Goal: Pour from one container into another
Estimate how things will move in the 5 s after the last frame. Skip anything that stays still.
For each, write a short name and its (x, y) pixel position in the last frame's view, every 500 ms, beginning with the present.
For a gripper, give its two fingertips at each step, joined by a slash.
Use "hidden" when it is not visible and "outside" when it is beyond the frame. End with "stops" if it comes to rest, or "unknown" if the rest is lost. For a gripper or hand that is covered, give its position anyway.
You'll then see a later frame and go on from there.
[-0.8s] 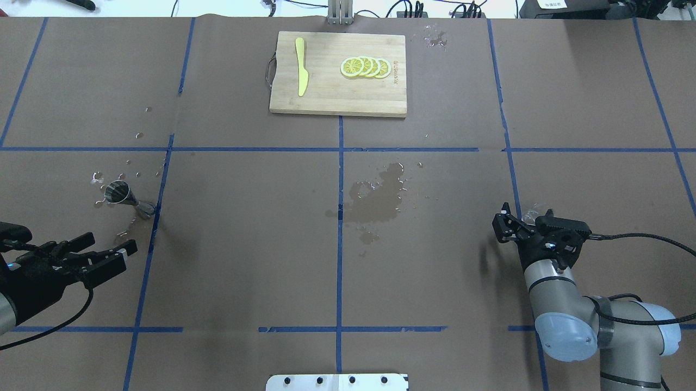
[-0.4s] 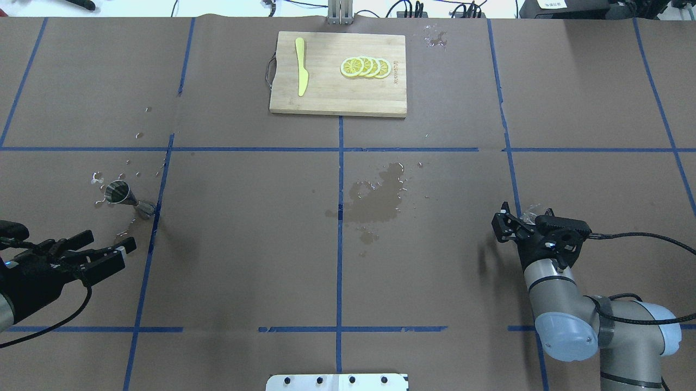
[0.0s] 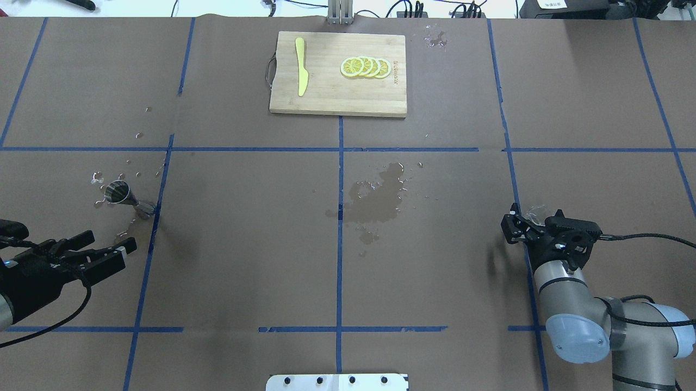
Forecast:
robot's left gripper: (95, 234)/(134, 241) (96, 234)/(135, 241) (98, 235)/(136, 242) (93, 226)/(131, 233) (66, 199)/(105, 209) (5, 160)/(44, 178) outside outside outside outside outside
robot's right gripper: (513, 205)/(554, 211) (513, 212)/(554, 218) (528, 235)/(571, 238) (547, 251)/(594, 254) (579, 238)/(638, 240) (624, 210)/(689, 204) (692, 171)/outside outside outside outside outside

